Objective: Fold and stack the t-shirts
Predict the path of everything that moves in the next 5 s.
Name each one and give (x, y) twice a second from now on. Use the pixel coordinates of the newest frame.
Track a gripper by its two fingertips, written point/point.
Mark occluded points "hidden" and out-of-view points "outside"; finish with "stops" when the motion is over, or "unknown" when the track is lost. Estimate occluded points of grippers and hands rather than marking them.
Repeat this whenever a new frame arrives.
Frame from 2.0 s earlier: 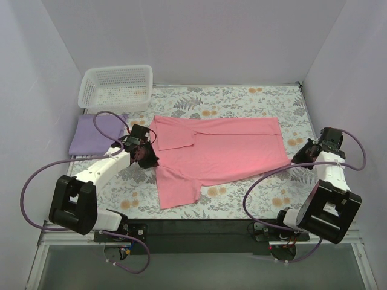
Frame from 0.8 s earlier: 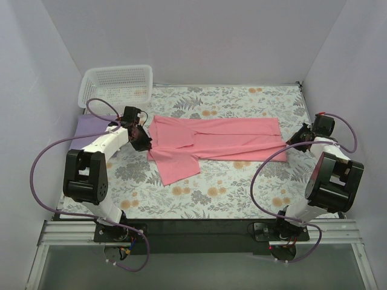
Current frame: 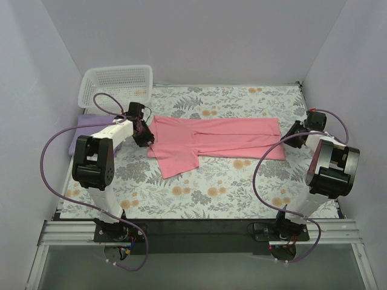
pink t-shirt: (211, 142) (211, 142) (211, 142) (211, 142) (208, 147) (206, 152) (206, 152) (207, 151) (210, 148) stops
robot's left gripper: (148, 145)/(152, 143) (138, 145)/(146, 139) (143, 158)/(149, 152) (147, 158)/(148, 157) (139, 165)/(140, 165) (136, 169)/(143, 162) (156, 190)/(163, 186) (162, 183)/(162, 182) (167, 137)/(168, 136) (168, 126)/(170, 126) (154, 134)/(165, 127)
robot's right gripper: (282, 139)/(284, 141) (282, 135)/(288, 140) (272, 147)/(277, 151) (272, 150)/(276, 154) (277, 156)/(281, 160) (266, 155)/(272, 158) (224, 176)/(230, 176) (216, 182)/(222, 181) (218, 177)/(225, 176) (223, 177)/(230, 175) (249, 161)/(257, 161)

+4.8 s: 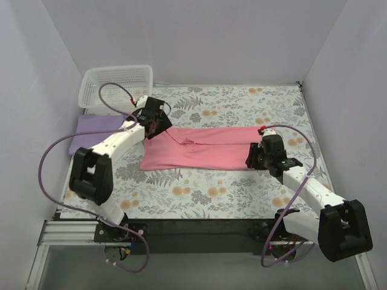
robot's left gripper: (156, 133)/(167, 126) (137, 168)/(145, 161) (136, 168)/(143, 160) (140, 167)/(146, 160) (142, 169)/(144, 166) (139, 162)/(140, 161) (139, 176)/(143, 172) (146, 161)/(153, 155) (156, 177)/(163, 173) (156, 179)/(162, 175) (155, 180)/(161, 176)
robot's right gripper: (246, 162)/(254, 162) (272, 159)/(277, 162) (274, 159)/(278, 163) (274, 159)/(278, 163) (276, 159)/(280, 162) (284, 160)/(287, 164) (285, 161)/(289, 166) (259, 148)/(265, 151) (203, 143)/(210, 138) (187, 148)/(193, 142) (196, 142)/(196, 142)

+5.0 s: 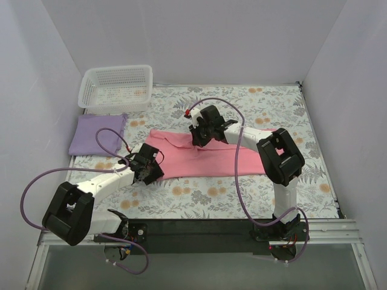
pink t-shirt: (214, 153) (214, 155) (214, 156) (214, 156) (214, 162) (217, 163) (217, 163) (216, 163) (227, 152) (231, 148) (231, 148)
robot's left gripper: (156, 179)/(161, 176) (154, 182)/(160, 178) (150, 183)/(157, 178) (155, 168)/(163, 163) (157, 148)/(163, 145) (174, 119)/(185, 117) (157, 96)/(175, 90) (133, 147)/(151, 142) (137, 149)/(155, 145) (145, 154)/(163, 151) (149, 155)/(166, 153)
robot's right gripper: (194, 143)/(194, 143) (205, 143)/(208, 142) (237, 149)/(243, 149) (246, 163)/(253, 163) (239, 178)/(246, 178) (218, 199)/(225, 198) (207, 146)/(212, 144) (190, 134)/(195, 133) (213, 117)/(217, 118) (222, 116)/(227, 117) (219, 179)/(222, 178)

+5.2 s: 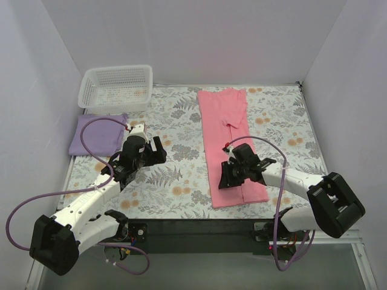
pink t-shirt: (231, 148) (218, 157) (218, 157) (218, 157) (218, 157) (218, 157) (218, 157) (218, 155) (220, 148) (221, 142) (220, 141)
robot's left gripper: (149, 155)/(166, 153) (149, 156)/(166, 154) (159, 173)/(175, 169) (170, 198)/(184, 196) (175, 204)/(186, 204) (176, 210)/(187, 210) (182, 211)/(185, 211) (184, 220)/(185, 220) (194, 165)/(195, 165) (194, 148)/(194, 148) (193, 141)/(194, 141)
robot's right gripper: (219, 187)/(222, 186) (191, 199)/(194, 198) (207, 196)/(217, 193) (232, 212)/(244, 212) (233, 215)/(241, 214) (233, 216)/(235, 216) (234, 217)/(234, 217) (240, 222)/(240, 222) (249, 177)/(249, 177) (250, 157)/(250, 157) (248, 151)/(248, 151)

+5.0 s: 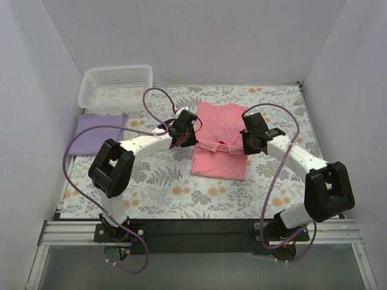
pink t-shirt: (220, 141) (220, 140) (220, 140) (220, 140) (220, 140) (220, 141) (217, 144) (215, 146) stops
robot's left gripper: (193, 143)/(194, 142) (193, 142)/(194, 141) (190, 141)/(193, 140) (192, 141)/(201, 139) (193, 165)/(195, 164) (192, 167)/(193, 166) (188, 171)/(189, 171) (188, 172)/(189, 172) (186, 174)/(188, 174) (188, 162)/(192, 160) (187, 144)/(192, 142)
robot's right gripper: (248, 151)/(248, 151) (248, 150)/(248, 150) (245, 149)/(248, 148) (241, 141)/(246, 141) (233, 152)/(236, 152) (231, 146)/(233, 146) (222, 133)/(224, 132) (197, 159)/(199, 158) (202, 131)/(204, 131) (217, 138)/(218, 138) (229, 147)/(231, 147)

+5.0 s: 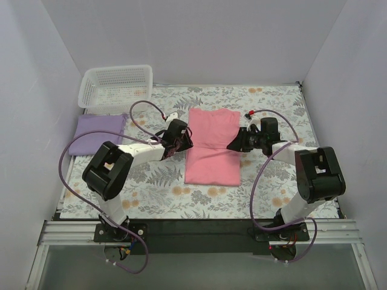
robot's left gripper: (187, 144)/(192, 143) (190, 141)/(194, 140) (190, 141)/(193, 141) (190, 141)/(191, 141) (190, 141)/(191, 140) (190, 140)/(190, 140) (188, 131)/(188, 131) (185, 138)/(187, 137) (183, 136)/(190, 134) (187, 176)/(189, 176) (174, 178)/(184, 175)
robot's right gripper: (227, 147)/(229, 146) (238, 145)/(241, 145) (239, 147)/(241, 147) (239, 143)/(242, 144) (237, 145)/(240, 146) (237, 145)/(237, 145) (237, 139)/(237, 139) (236, 139)/(237, 140) (236, 142)/(239, 142) (230, 177)/(232, 178) (237, 171)/(242, 172)

